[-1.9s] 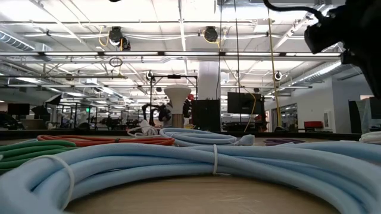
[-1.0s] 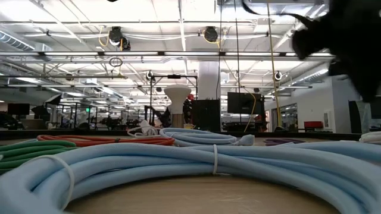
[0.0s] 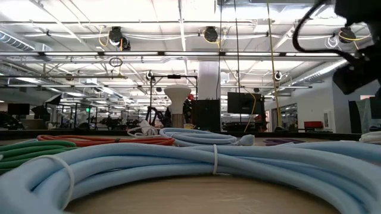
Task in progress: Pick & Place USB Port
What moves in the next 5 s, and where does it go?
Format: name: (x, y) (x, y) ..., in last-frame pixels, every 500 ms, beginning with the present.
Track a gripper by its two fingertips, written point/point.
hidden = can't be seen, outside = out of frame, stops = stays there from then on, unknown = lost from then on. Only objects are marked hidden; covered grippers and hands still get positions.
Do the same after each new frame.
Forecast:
white coiled cable: (374, 139) (366, 93) (358, 47) (356, 27) hidden hidden hidden hidden hidden hidden hidden
robot's left gripper: outside outside outside (180, 9)/outside outside outside outside outside outside outside outside

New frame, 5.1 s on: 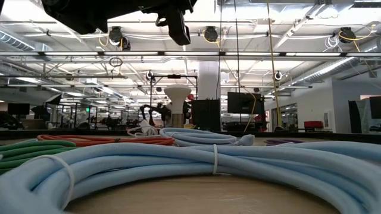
robot's left gripper: outside (205, 14)/outside (163, 1)/outside (155, 0)/outside outside outside outside outside outside outside outside
robot's right gripper: outside outside/(305, 10) (335, 107)/(328, 113) (353, 140)/(337, 140) (355, 166)/(346, 164) (230, 47)/(230, 47) outside outside outside outside outside

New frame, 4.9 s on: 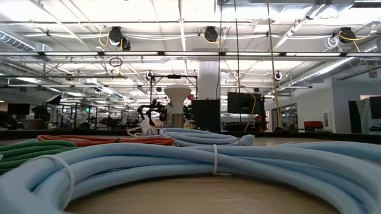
robot's left gripper: outside outside outside outside outside outside outside outside (64, 56)/(64, 46) (89, 81)/(78, 77) (103, 113)/(90, 112)
robot's right gripper: outside outside outside outside outside outside outside outside outside outside/(221, 18) (213, 1)/(222, 19)

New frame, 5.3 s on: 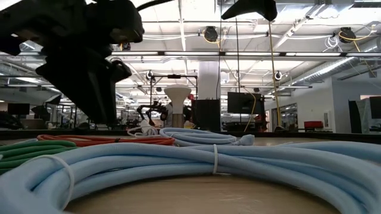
red coiled cable: (106, 141) (106, 141) (106, 134) (126, 80) (21, 52) hidden hidden hidden hidden hidden hidden
robot's left gripper: (114, 123)/(103, 123) (115, 123)/(104, 122) (97, 163)/(84, 165) (134, 79)/(134, 78) outside outside outside outside outside outside outside
robot's right gripper: (213, 1)/(222, 19) (213, 1)/(222, 19) outside/(222, 18) outside/(217, 13) outside/(217, 10) outside/(222, 9) outside/(227, 1) outside outside outside outside

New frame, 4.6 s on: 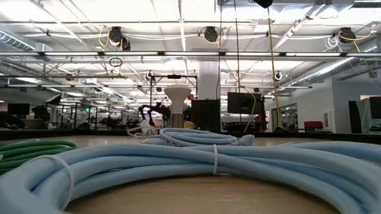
gray coiled cable: (24, 143) (24, 143) (24, 143) (24, 143) (24, 143) (24, 143) (34, 139) (28, 74) (8, 32) hidden hidden
robot's left gripper: outside outside outside (1, 122)/(16, 115) (3, 126)/(23, 118) outside/(10, 140) (2, 159)/(4, 158) (63, 76)/(64, 75) outside outside outside
robot's right gripper: outside outside/(204, 1) (182, 33)/(191, 54) (179, 32)/(190, 52) (171, 22)/(178, 38) (168, 17)/(178, 38) (167, 12)/(177, 35) (164, 6)/(174, 30) (165, 10)/(174, 33) stops

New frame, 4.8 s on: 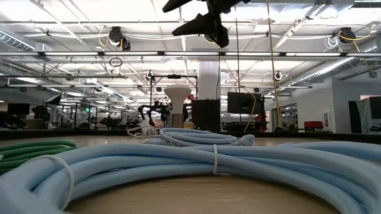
light blue coiled power cord: (199, 138) (199, 138) (199, 138) (199, 138) (199, 138) (199, 138) (198, 138) (196, 138) (194, 127) (195, 69) (183, 29)
robot's left gripper: outside outside outside (74, 45)/(79, 32) (145, 75)/(153, 64) (167, 125)/(183, 111) (176, 112)/(193, 102) (160, 122)/(175, 119) (167, 139)/(171, 139) (180, 74)/(182, 73) (158, 50)/(160, 48)
robot's right gripper: (164, 13)/(174, 35) (164, 11)/(174, 33) outside/(163, 12) outside outside outside/(260, 11) outside/(256, 7) outside/(253, 5) outside/(252, 3) (245, 4)/(255, 22) (219, 15)/(228, 40)

